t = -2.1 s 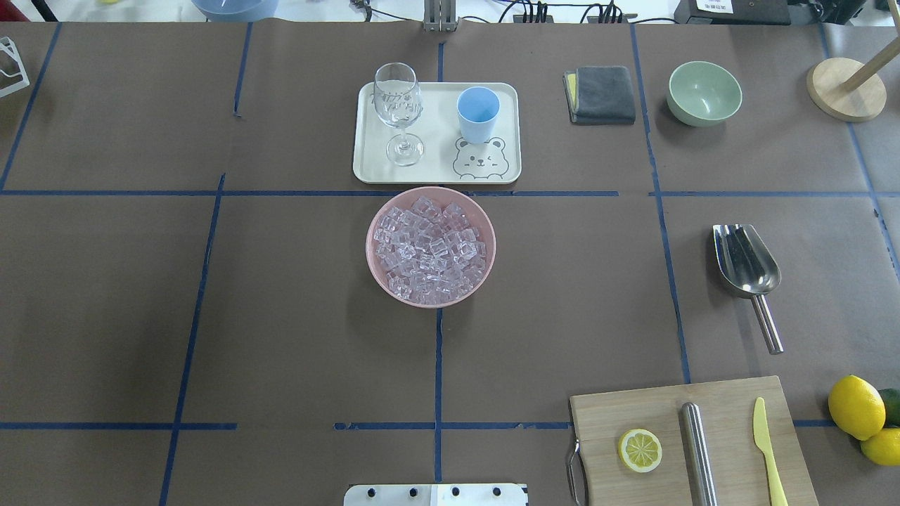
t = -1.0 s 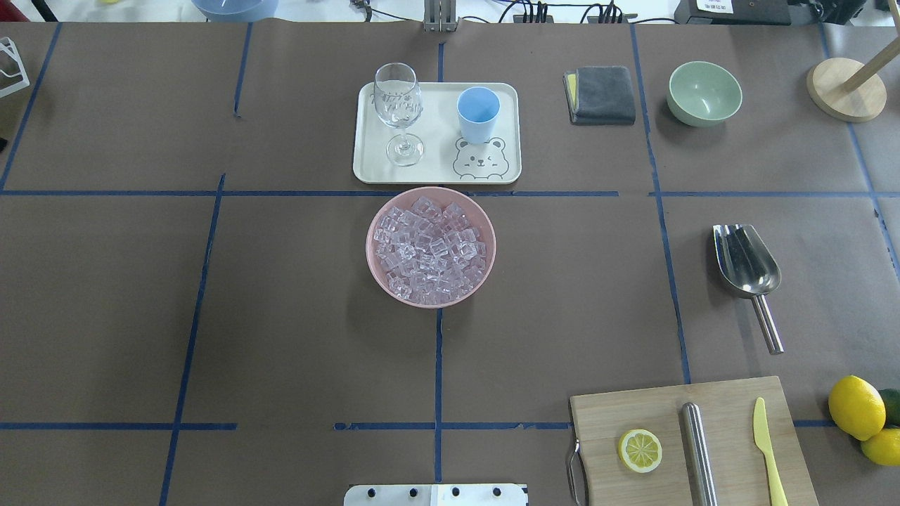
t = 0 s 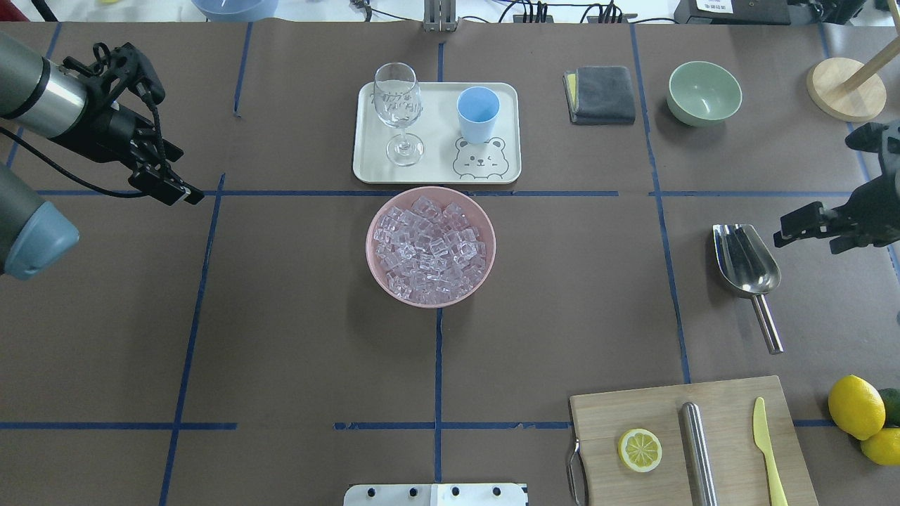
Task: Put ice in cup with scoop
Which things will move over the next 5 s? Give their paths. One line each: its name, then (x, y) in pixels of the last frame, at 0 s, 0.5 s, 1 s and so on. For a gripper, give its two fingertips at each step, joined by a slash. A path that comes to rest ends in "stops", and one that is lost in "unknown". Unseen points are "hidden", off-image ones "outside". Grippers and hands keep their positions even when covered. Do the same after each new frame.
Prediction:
metal ice scoop: (750, 275) (750, 275) (750, 275) (750, 275) (749, 274) (747, 260) (750, 218) (750, 179) (724, 173) (688, 167) (657, 177)
robot's left gripper: (179, 160)/(197, 200) (194, 167)/(212, 206) (196, 168)/(214, 207) (197, 170)/(215, 209) (197, 170)/(215, 209) (197, 169)/(215, 209) (200, 166)/(217, 207) (205, 163)/(222, 204) (217, 162)/(234, 204) (255, 176)/(269, 218) (300, 201)/(308, 247)
robot's right gripper: (775, 243)/(828, 249) (752, 302)/(806, 303) (739, 322)/(790, 320) (743, 330)/(782, 327) (748, 330)/(772, 328) (752, 327)/(764, 326) (749, 278)/(761, 277) (751, 245)/(763, 242) (756, 241)/(767, 234) (740, 213)/(748, 202) (718, 210)/(724, 198)

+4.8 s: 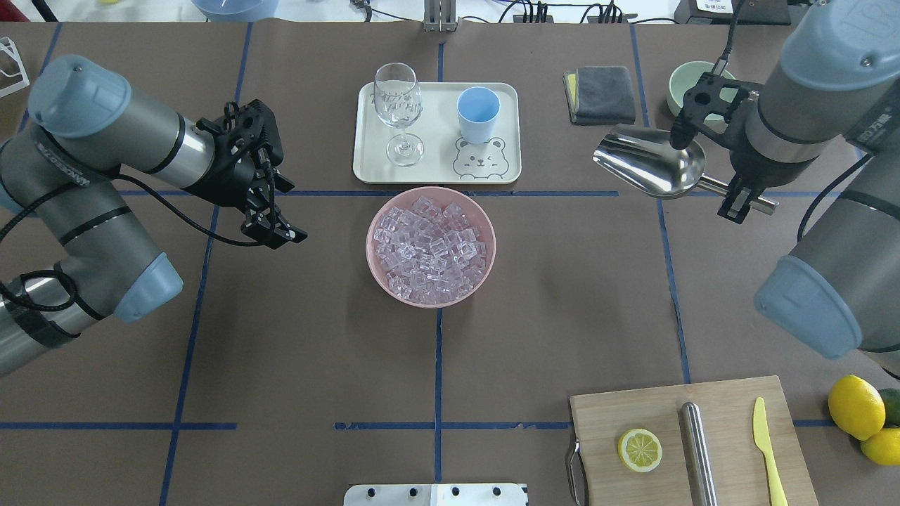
metal ice scoop: (668, 170) (637, 188) (604, 191) (573, 194) (550, 203) (534, 214) (524, 222) (518, 228) (503, 233) (491, 239) (481, 242)
robot's left gripper: (287, 191)/(298, 237) (314, 222)/(316, 269) (326, 236)/(326, 284) (349, 239)/(351, 286) (361, 239)/(365, 286) (364, 238)/(369, 285) stops
robot's right gripper: (728, 208)/(734, 195) (704, 216)/(709, 203) (675, 211)/(679, 197) (639, 211)/(642, 197) (619, 217)/(622, 203) (600, 221)/(603, 206) (578, 218)/(581, 204) (581, 230)/(582, 214) (569, 235)/(570, 220) (558, 247)/(559, 232) (548, 249)/(549, 234)

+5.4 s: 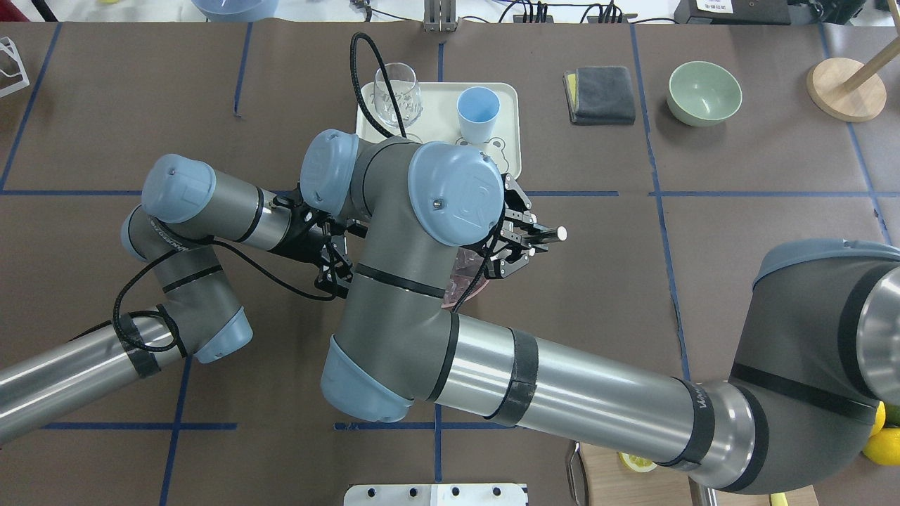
metal ice scoop: (475, 243) (482, 248) (485, 251) (484, 254) (481, 255) (477, 257) (478, 248) (479, 236) (480, 223) (504, 186) (533, 153)
pink bowl of ice: (429, 249) (441, 250) (448, 250) (448, 250) (443, 250) (438, 250) (435, 250) stops
portion of clear ice cubes: hidden (437, 250) (440, 250) (440, 250) (438, 250) (436, 250) (438, 241) (441, 229) (445, 217) (478, 180) (511, 144)
robot's left gripper: (367, 238)/(372, 284) (368, 237)/(372, 284) (368, 237)/(372, 284) (367, 236)/(371, 283) (366, 235)/(370, 281) (366, 234)/(371, 281) (365, 233)/(370, 280) (364, 232)/(369, 278) (358, 229)/(363, 275) (332, 218)/(340, 263) (280, 185)/(293, 229)
robot's right gripper: (543, 249)/(543, 235) (558, 255)/(558, 241) (565, 261)/(565, 248) (554, 261)/(555, 248) (543, 267)/(543, 254) (540, 267)/(540, 254) (532, 266)/(533, 253) (535, 257)/(536, 245) (542, 243)/(544, 231) (563, 216)/(565, 204) (586, 191)/(590, 180)

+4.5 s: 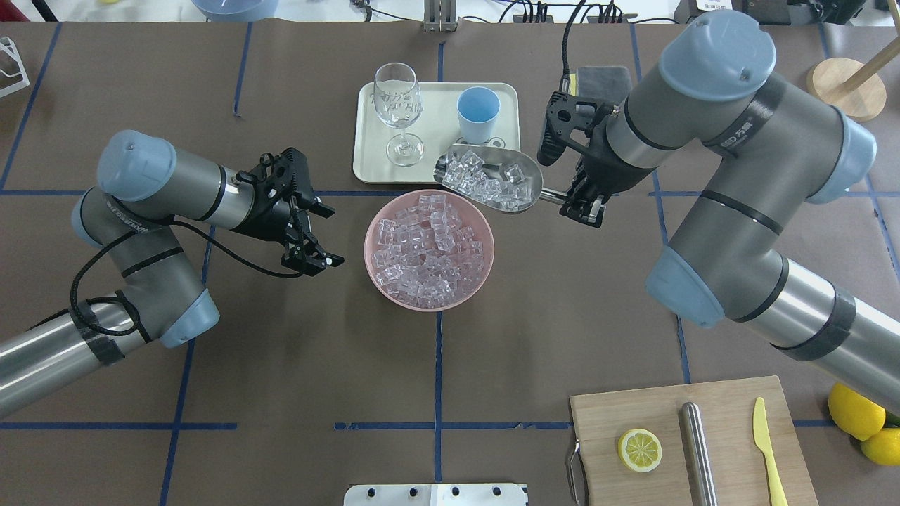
metal ice scoop: (506, 183) (536, 151) (547, 132) (549, 118) (551, 116) (545, 116) (536, 115) (530, 114) hidden hidden (526, 107)
portion of clear ice cubes: (481, 177) (514, 141) (525, 119) (528, 105) (533, 104) (525, 104) (509, 106) hidden hidden hidden hidden
robot's left gripper: (329, 216)/(337, 261) (275, 182)/(288, 225) (178, 142)/(197, 182) (56, 102)/(85, 139) outside/(7, 153) outside stops
robot's right gripper: (564, 213)/(566, 201) (589, 190)/(593, 179) (601, 176)/(607, 166) (590, 163)/(597, 154) (589, 162)/(597, 154) (579, 160)/(588, 152) (564, 166)/(574, 159) (552, 160)/(563, 153) (558, 163)/(569, 156) (553, 158)/(564, 151) (555, 150)/(567, 143)

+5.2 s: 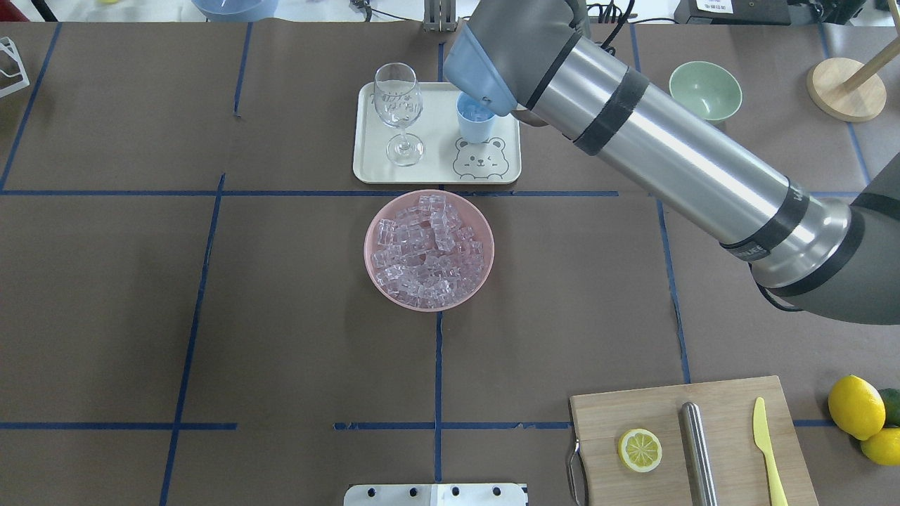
metal ice scoop: (532, 103) (639, 91) (735, 135) (767, 189) (783, 244) (767, 273) (751, 278) (745, 280) stops
robot's right gripper: (571, 138)/(583, 131) (671, 128)/(684, 122) (764, 187)/(779, 183) (809, 254)/(825, 252) (792, 301)/(806, 301) (773, 329)/(786, 328) (756, 329)/(770, 328) (745, 329)/(777, 327) (740, 308)/(799, 304) (813, 246)/(870, 238) outside

